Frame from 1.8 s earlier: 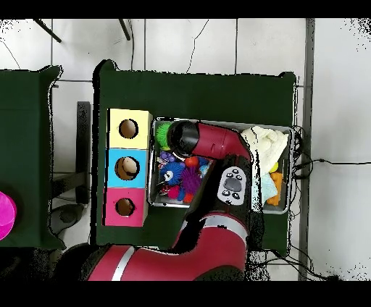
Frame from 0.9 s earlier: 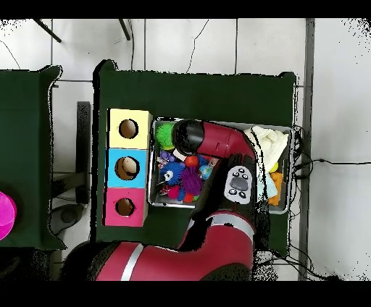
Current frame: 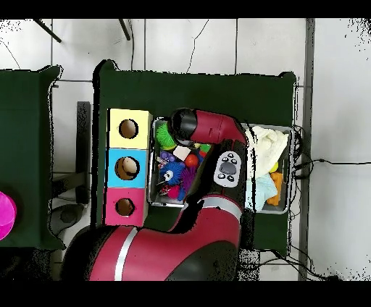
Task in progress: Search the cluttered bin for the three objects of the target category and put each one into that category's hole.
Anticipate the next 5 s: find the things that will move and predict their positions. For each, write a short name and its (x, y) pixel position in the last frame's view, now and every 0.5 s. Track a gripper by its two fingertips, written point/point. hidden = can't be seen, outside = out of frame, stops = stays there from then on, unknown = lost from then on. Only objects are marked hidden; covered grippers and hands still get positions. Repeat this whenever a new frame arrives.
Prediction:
gripper: (196, 128)/(205, 133) (195, 128)/(205, 133) (202, 131)/(202, 131) (204, 132)/(204, 132) (206, 132)/(206, 132) (207, 131)/(207, 131) (203, 131)/(210, 135) (200, 132)/(209, 137) (201, 131)/(210, 136) (202, 131)/(211, 136) (205, 131)/(211, 133)

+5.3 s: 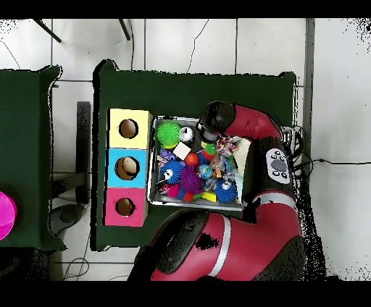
gripper: (210, 132)/(210, 132) (211, 132)/(211, 132) (210, 132)/(210, 132) (213, 135)/(213, 135) (219, 132)/(219, 132) (223, 139)/(223, 139) (218, 148)/(218, 148) (209, 154)/(209, 154) (200, 158)/(200, 158) (197, 157)/(197, 157) (191, 157)/(191, 157)

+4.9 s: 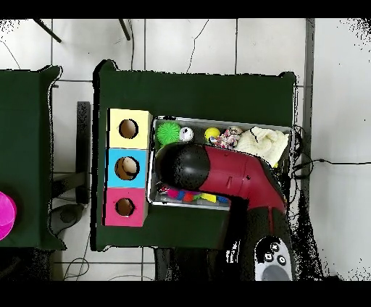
gripper: (193, 157)/(193, 157) (182, 159)/(182, 159) (167, 160)/(167, 160) (163, 163)/(163, 163) (165, 165)/(165, 165) (153, 166)/(153, 166) (144, 168)/(144, 168) (146, 173)/(146, 173) (151, 183)/(151, 183) (150, 190)/(150, 190) (140, 191)/(140, 191)

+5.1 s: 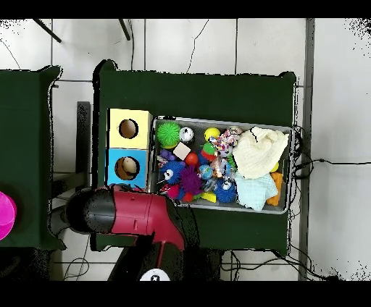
gripper: (139, 192)/(139, 192) (138, 191)/(138, 191) (138, 192)/(138, 192) (134, 194)/(134, 194) (130, 195)/(130, 196) (125, 194)/(137, 197) (127, 193)/(139, 197) (129, 192)/(141, 196) (153, 182)/(165, 188) (179, 181)/(190, 188) (206, 190)/(217, 197)

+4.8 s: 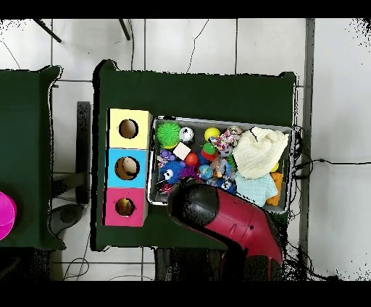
gripper: (195, 185)/(206, 192) (213, 192)/(224, 200) (215, 188)/(226, 195) (219, 190)/(219, 190) (221, 186)/(221, 186) (218, 179)/(218, 179) (210, 182)/(210, 182) (206, 182)/(206, 182) (215, 177)/(215, 177) (216, 179)/(216, 179) (199, 170)/(199, 170)

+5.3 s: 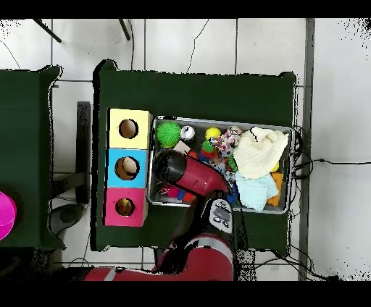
wooden cube: (181, 149) (184, 146) (190, 147) (192, 148) stops
small silver can: (187, 133) (193, 132) (196, 132) stops
gripper: (181, 160)/(181, 160) (168, 147)/(168, 147) (196, 160)/(196, 160) (213, 177)/(213, 177) (206, 190)/(206, 190) (188, 194)/(188, 194) (189, 199)/(189, 199) (191, 197)/(191, 197) (189, 195)/(189, 195) (184, 192)/(184, 192) (180, 188)/(180, 188)

